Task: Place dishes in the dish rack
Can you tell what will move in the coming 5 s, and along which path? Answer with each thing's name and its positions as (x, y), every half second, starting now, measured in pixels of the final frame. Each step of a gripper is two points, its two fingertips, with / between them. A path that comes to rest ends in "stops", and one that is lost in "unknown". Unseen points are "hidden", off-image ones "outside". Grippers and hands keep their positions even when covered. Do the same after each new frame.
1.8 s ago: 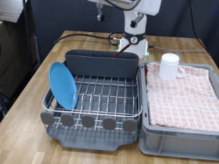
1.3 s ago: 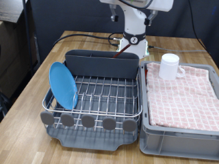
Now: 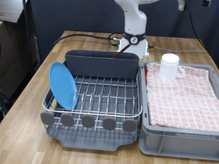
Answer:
gripper: (183, 9)/(203, 6) (185, 10)/(204, 6) (193, 10)/(210, 7) (190, 23)/(205, 20) (192, 36)/(205, 30) (188, 41)/(200, 34) (192, 50)/(202, 42) (196, 57)/(205, 50) (198, 63)/(205, 55) (192, 68)/(199, 59) (187, 73)/(193, 63)

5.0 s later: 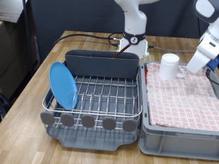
white mug: (170, 67) (170, 67) (170, 67) (171, 64) (172, 61) (174, 56) (180, 46) (177, 48) (163, 55) (149, 66) (145, 73)
gripper: (187, 73)/(193, 63) (183, 75)/(188, 65) (183, 73)/(186, 67) (184, 70)/(185, 69) (185, 68)/(185, 67) (188, 60)/(189, 59) (194, 49)/(195, 48) (192, 50)/(193, 50) (173, 58)/(175, 58) (158, 68)/(160, 68) (154, 75)/(156, 75)

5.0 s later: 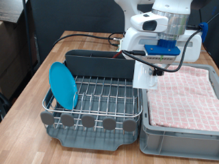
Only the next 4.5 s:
white mug: (145, 73) (140, 75) (137, 87) (135, 99) (134, 109) (133, 119) (129, 132) stops
gripper: (154, 75)/(156, 75) (148, 77)/(150, 77) (140, 86)/(142, 86) (140, 100)/(143, 100) (142, 114)/(144, 114) (139, 123)/(142, 123) (139, 125)/(145, 125) (138, 121)/(162, 119) (137, 110)/(169, 108) (142, 94)/(176, 93)

